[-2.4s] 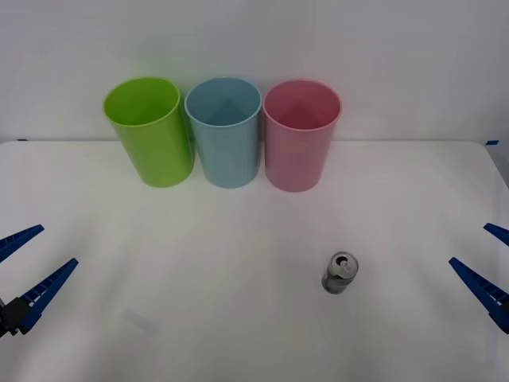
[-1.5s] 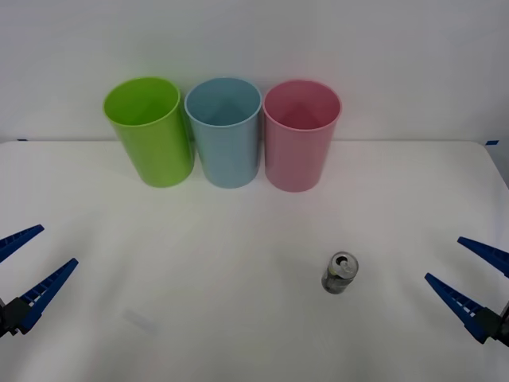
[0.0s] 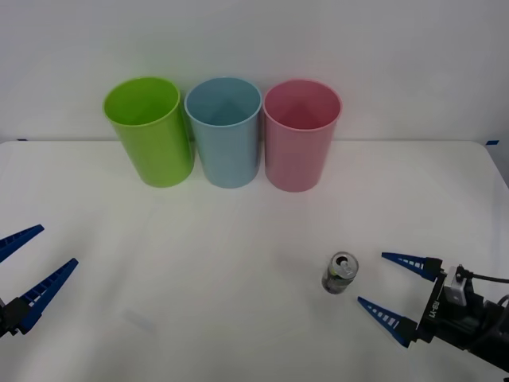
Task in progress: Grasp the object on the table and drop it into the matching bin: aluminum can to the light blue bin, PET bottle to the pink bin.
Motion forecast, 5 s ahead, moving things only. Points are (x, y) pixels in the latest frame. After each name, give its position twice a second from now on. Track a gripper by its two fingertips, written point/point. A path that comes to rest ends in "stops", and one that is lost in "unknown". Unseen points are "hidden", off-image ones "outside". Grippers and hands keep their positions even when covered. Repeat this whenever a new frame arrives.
aluminum can: (340, 272) (340, 272) (340, 272) (340, 272) (339, 271) (338, 268) (340, 260) (346, 236) (344, 200) (332, 148) (302, 99)
robot's right gripper: (363, 296)/(384, 256) (339, 296)/(361, 256) (321, 291)/(345, 252) (315, 288)/(339, 250) (319, 281)/(335, 255) (325, 266)/(326, 265) (326, 256)/(327, 254) (331, 237)/(332, 235) (329, 198)/(330, 196) (314, 142)/(315, 141) (285, 94)/(286, 92)

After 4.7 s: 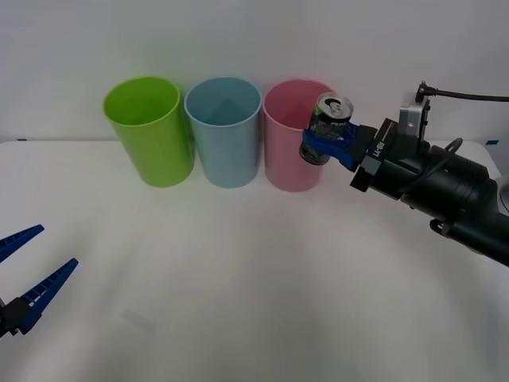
aluminum can: (326, 129) (290, 86) (258, 65) (245, 78) (232, 92) (224, 100) hidden hidden hidden hidden hidden
robot's right gripper: (307, 124)/(308, 123) (275, 79)/(276, 78) (244, 60)/(245, 59) (211, 50)/(213, 49) (205, 48)/(208, 46) (195, 56)/(226, 37) (206, 60)/(238, 36) (232, 74)/(260, 50) (260, 83)/(287, 56) (296, 120)/(322, 89) (334, 173)/(362, 141)

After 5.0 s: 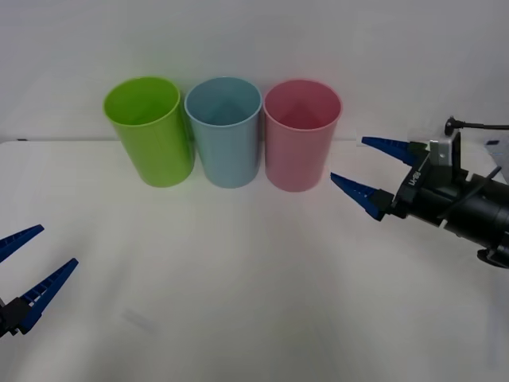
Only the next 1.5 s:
robot's right gripper: (334, 173)/(362, 141) (367, 230)/(398, 192) (391, 269)/(425, 230) (407, 286)/(443, 249)

